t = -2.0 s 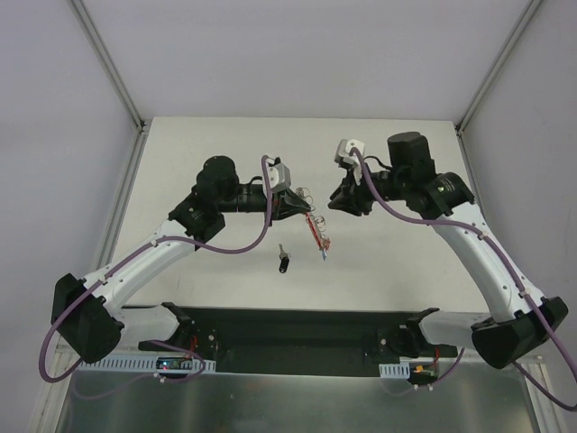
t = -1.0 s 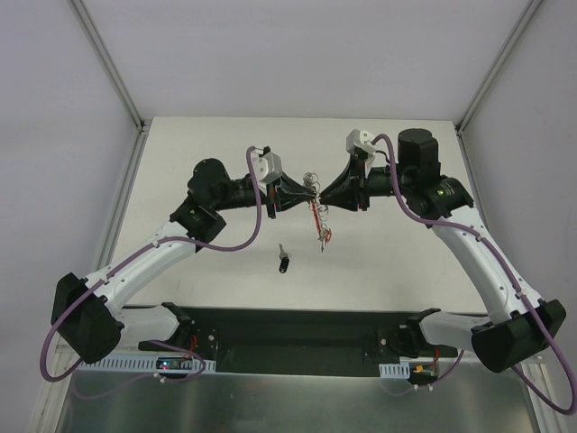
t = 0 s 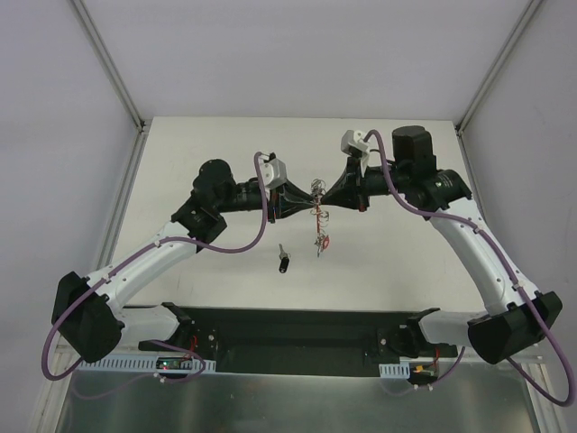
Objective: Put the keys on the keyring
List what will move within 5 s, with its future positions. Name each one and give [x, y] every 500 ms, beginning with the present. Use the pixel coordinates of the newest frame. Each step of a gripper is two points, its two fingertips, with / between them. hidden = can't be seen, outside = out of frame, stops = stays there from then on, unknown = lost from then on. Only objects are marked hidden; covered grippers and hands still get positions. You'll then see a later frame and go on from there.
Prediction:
metal keyring with red handle: [318, 216] [316, 223] [316, 225] [316, 225] [316, 224] [316, 224] [313, 225] [302, 226] [268, 231] [240, 237] [232, 244]
robot's left gripper: [314, 198]/[315, 203] [307, 194]/[310, 208] [306, 196]/[308, 212] [311, 196]/[311, 209] [316, 201]/[316, 209] [318, 204]/[319, 209] [318, 207]/[318, 207] [304, 212]/[304, 212] [269, 209]/[269, 209] [234, 227]/[234, 227] [224, 232]/[224, 232]
robot's right gripper: [321, 201]/[321, 201] [320, 207]/[320, 207] [320, 211]/[320, 211] [320, 211]/[320, 211] [319, 209]/[319, 209] [319, 208]/[319, 208] [319, 208]/[319, 208] [328, 212]/[335, 193] [319, 210]/[332, 193] [290, 254]/[302, 244] [286, 255]/[297, 254]

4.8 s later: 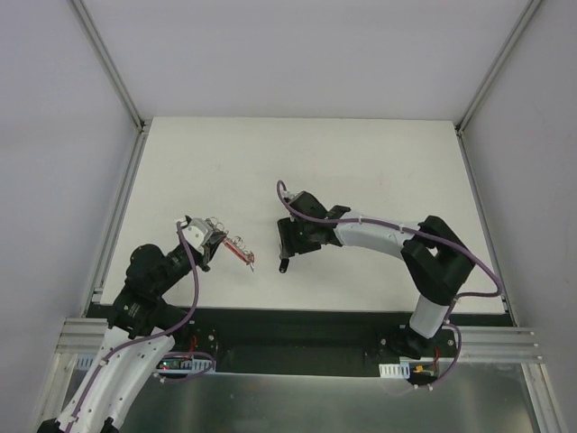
key with black tag: [284, 260] [284, 260] [287, 260] [309, 260] [331, 260] [341, 265] [321, 268] [320, 267] [320, 267] [318, 266] [312, 261]
robot's right gripper: [284, 255]/[298, 251] [288, 254]/[293, 254] [295, 254]/[295, 254] [329, 254]/[329, 254] [346, 228]/[346, 228] [343, 258]/[343, 258] [324, 261]/[324, 261] [313, 253]/[332, 252] [317, 276]/[335, 273] [293, 274]/[310, 270] [294, 250]/[306, 243]

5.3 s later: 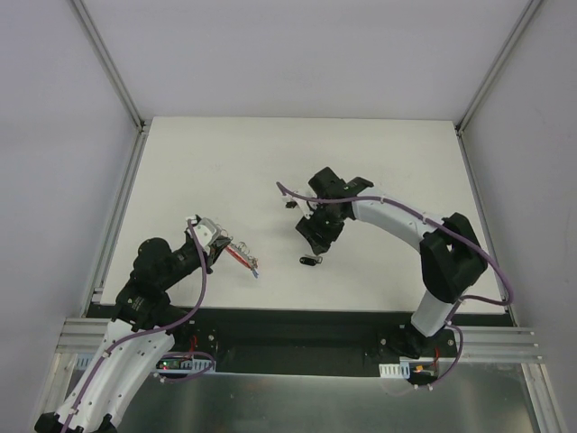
key with black tag: [311, 261] [311, 261] [311, 261] [318, 263] [320, 266] [320, 266] [306, 264] [294, 262] [291, 262] [296, 261] [303, 259]
robot's right gripper: [316, 253]/[323, 241] [316, 261]/[319, 250] [313, 262]/[316, 253] [317, 262]/[318, 259] [316, 258]/[316, 258] [323, 265]/[332, 257] [322, 276]/[332, 269] [294, 258]/[302, 250] [288, 256]/[292, 245] [291, 264]/[295, 253] [306, 263]/[306, 263]

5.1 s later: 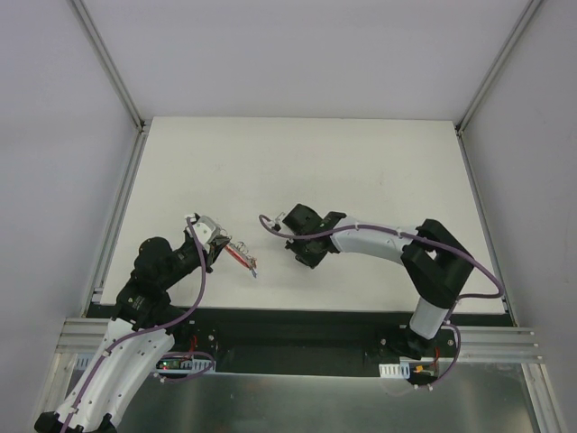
metal keyring with red handle: [235, 250] [234, 249] [234, 249] [235, 249] [236, 249] [236, 250] [236, 250] [238, 251] [245, 250] [258, 244] [271, 237]
key with black tag: [306, 258] [307, 257] [307, 257] [308, 257] [308, 257] [307, 257] [313, 255] [313, 250] [312, 244] [313, 234] [315, 219]
robot's left gripper: [229, 237]/[230, 237] [228, 236]/[228, 236] [228, 236]/[228, 236] [228, 236]/[228, 236] [228, 236]/[229, 237] [229, 237]/[229, 237] [229, 237]/[229, 237] [230, 237]/[230, 238] [239, 241]/[239, 241] [254, 232]/[254, 233] [272, 223]/[272, 224]
robot's right gripper: [309, 262]/[309, 262] [306, 263]/[311, 260] [305, 264]/[312, 255] [306, 255]/[309, 246] [307, 263]/[309, 255] [307, 259]/[307, 257] [318, 256]/[318, 256] [317, 250]/[317, 250] [312, 243]/[312, 243] [312, 234]/[312, 234] [316, 214]/[316, 214]

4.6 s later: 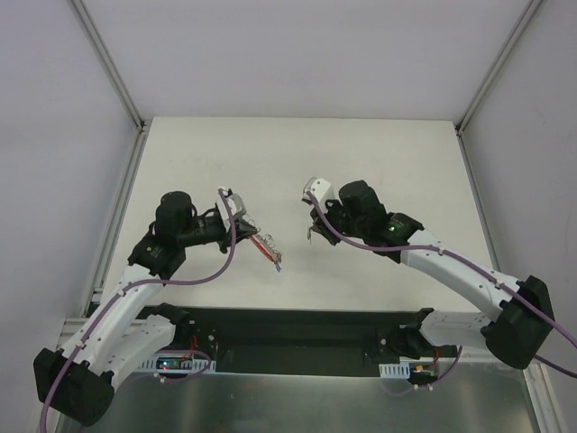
metal keyring with red handle: [261, 242] [275, 236] [291, 235] [297, 230] [291, 246] [283, 255] stops
key with black tag: [313, 231] [316, 218] [316, 219] [314, 219] [332, 231] [343, 240] stops
robot's left gripper: [258, 228]/[258, 229] [278, 224]/[278, 224] [294, 222]/[294, 223] [299, 216]/[299, 217] [292, 232]/[292, 233] [294, 246]/[294, 247] [295, 241]/[296, 243] [293, 237]/[296, 242] [295, 234]/[299, 238] [293, 240]/[296, 243] [289, 235]/[294, 237]
robot's right gripper: [312, 228]/[312, 228] [316, 212]/[316, 212] [316, 214]/[316, 214] [314, 216]/[314, 216] [332, 228]/[332, 228] [345, 238]/[345, 238] [350, 238]/[350, 238] stops

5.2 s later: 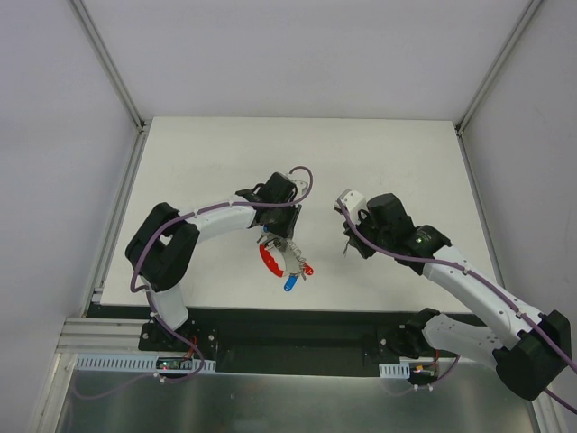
key with black tag: [347, 242] [347, 242] [347, 242] [347, 242] [347, 242] [347, 242] [347, 242] [349, 247] [351, 252] [354, 260] [358, 270]
robot's left gripper: [290, 234]/[294, 236] [289, 237]/[294, 239] [292, 240]/[297, 242] [293, 245]/[295, 246] [294, 245]/[296, 246] [293, 243]/[294, 243] [289, 237]/[289, 237] [297, 238]/[300, 240] [292, 229]/[298, 232] [268, 229]/[279, 232] [224, 217]/[254, 223]
robot's right gripper: [350, 242]/[350, 242] [350, 242]/[350, 242] [350, 242]/[350, 242] [350, 242]/[350, 242] [349, 243]/[349, 243] [349, 242]/[349, 242] [350, 242]/[350, 242] [351, 241]/[351, 241] [351, 241]/[351, 241] [357, 261]/[357, 261] [360, 255]/[360, 255]

